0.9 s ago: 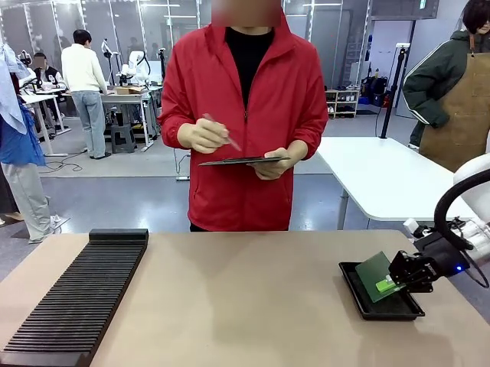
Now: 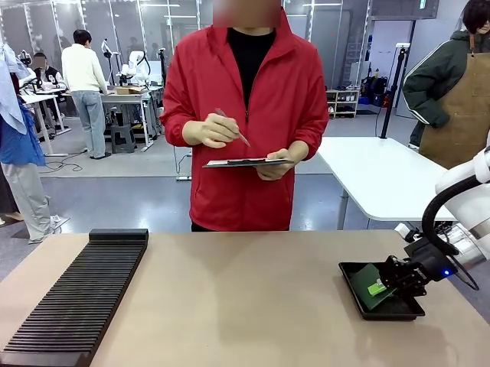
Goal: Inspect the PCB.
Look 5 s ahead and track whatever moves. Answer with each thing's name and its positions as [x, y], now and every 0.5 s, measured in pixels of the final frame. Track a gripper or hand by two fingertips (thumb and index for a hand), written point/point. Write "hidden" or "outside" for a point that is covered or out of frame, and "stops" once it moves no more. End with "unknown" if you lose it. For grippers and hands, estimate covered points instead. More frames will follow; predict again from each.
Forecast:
gray pen: [233, 127] [231, 128] [229, 128] [220, 132] [211, 136] [205, 138] hidden hidden hidden hidden hidden
hand on the left: [234, 124]/[239, 133] [232, 123]/[237, 133] [231, 122]/[234, 133] [222, 128]/[227, 135] [214, 133]/[220, 137] [213, 140]/[222, 141] [226, 148]/[239, 150] [238, 152]/[251, 155] [241, 153]/[253, 157] [230, 145]/[243, 152] [205, 146]/[222, 165]
hand on the right: [268, 157]/[254, 166] [271, 155]/[254, 164] [273, 153]/[254, 162] [274, 156]/[255, 167] [274, 159]/[255, 172] [274, 161]/[256, 174] [273, 159]/[257, 172] [275, 155]/[257, 166] [278, 155]/[260, 166] [279, 157]/[261, 166] [272, 153]/[251, 160]
robot's right gripper: [377, 299]/[369, 290] [384, 299]/[364, 284] [400, 289]/[374, 273] [408, 285]/[379, 269] [409, 285]/[380, 269] [409, 285]/[380, 269] [409, 285]/[380, 269] [413, 276]/[385, 259] [454, 263]/[434, 234] outside outside

